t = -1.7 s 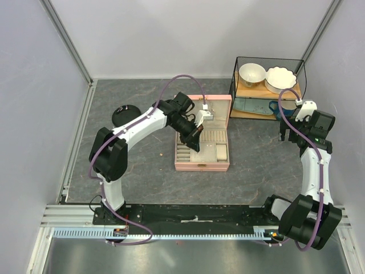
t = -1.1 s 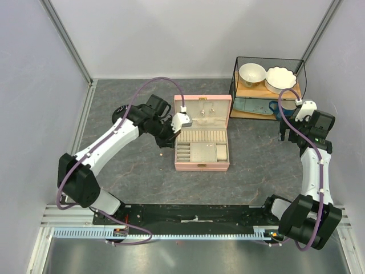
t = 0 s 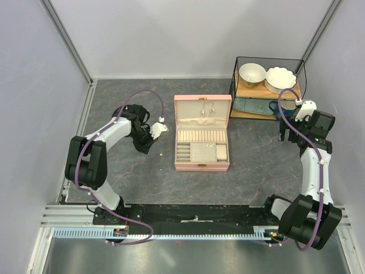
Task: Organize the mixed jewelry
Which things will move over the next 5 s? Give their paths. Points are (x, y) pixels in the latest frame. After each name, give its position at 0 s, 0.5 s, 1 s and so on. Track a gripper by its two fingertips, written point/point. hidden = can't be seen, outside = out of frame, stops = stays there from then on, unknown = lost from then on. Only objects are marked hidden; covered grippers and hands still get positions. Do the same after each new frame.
robot's left gripper: (147, 153)/(147, 153) (145, 155)/(145, 155) (146, 156)/(146, 156) (145, 156)/(145, 156) (148, 157)/(146, 159) (150, 148)/(146, 156) (148, 154)/(146, 160) (146, 153)/(144, 158) stops

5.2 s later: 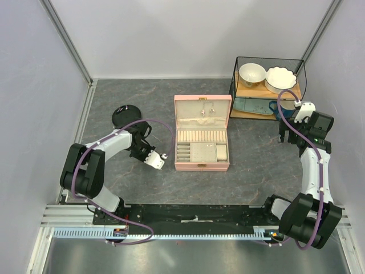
robot's left gripper: (145, 156)/(143, 158) (146, 156)/(145, 158) (149, 154)/(148, 155) (150, 152)/(150, 153) (149, 153)/(148, 154) (149, 152)/(148, 153) (148, 147)/(148, 149) (144, 144)/(145, 147) (147, 151)/(147, 154) (148, 153)/(148, 155) (151, 151)/(151, 153)
robot's right gripper: (279, 134)/(299, 134) (279, 134)/(300, 134) (279, 134)/(300, 134) (279, 134)/(300, 134) (279, 134)/(300, 134) (279, 134)/(300, 134) (278, 134)/(298, 133) (269, 127)/(289, 123) (253, 120)/(272, 112) (241, 120)/(259, 110) (235, 121)/(252, 110)

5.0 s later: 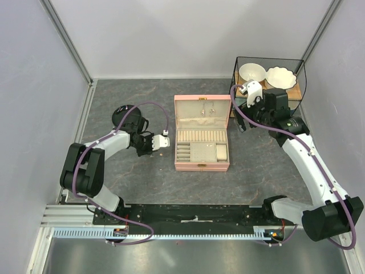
small stud earring: (151, 155) (154, 152) hidden hidden (155, 148) hidden hidden hidden hidden hidden hidden
robot's left gripper: (151, 151)/(151, 153) (156, 147)/(155, 149) (157, 143)/(156, 145) (154, 141)/(153, 145) (154, 139)/(154, 144) (155, 146)/(156, 150) (155, 147)/(156, 150) (154, 147)/(155, 149) (154, 147)/(154, 147) (154, 147)/(154, 147) (151, 144)/(151, 144)

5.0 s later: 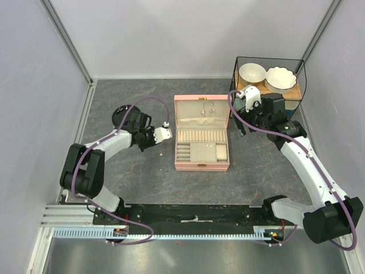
robot's left gripper: (151, 145)/(151, 145) (158, 136)/(158, 136) (175, 137)/(175, 137) (194, 141)/(194, 141) (205, 139)/(205, 139) (204, 142)/(204, 142) (203, 144)/(203, 144) stops
robot's right gripper: (236, 125)/(253, 114) (237, 124)/(254, 113) (240, 124)/(258, 114) (240, 127)/(257, 117) (239, 129)/(257, 119) stops

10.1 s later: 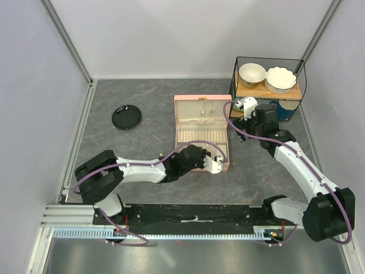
robot's left gripper: (202, 148)/(202, 148) (198, 150)/(198, 151) (180, 133)/(182, 139) (159, 147)/(161, 152) (162, 154)/(163, 158) stops

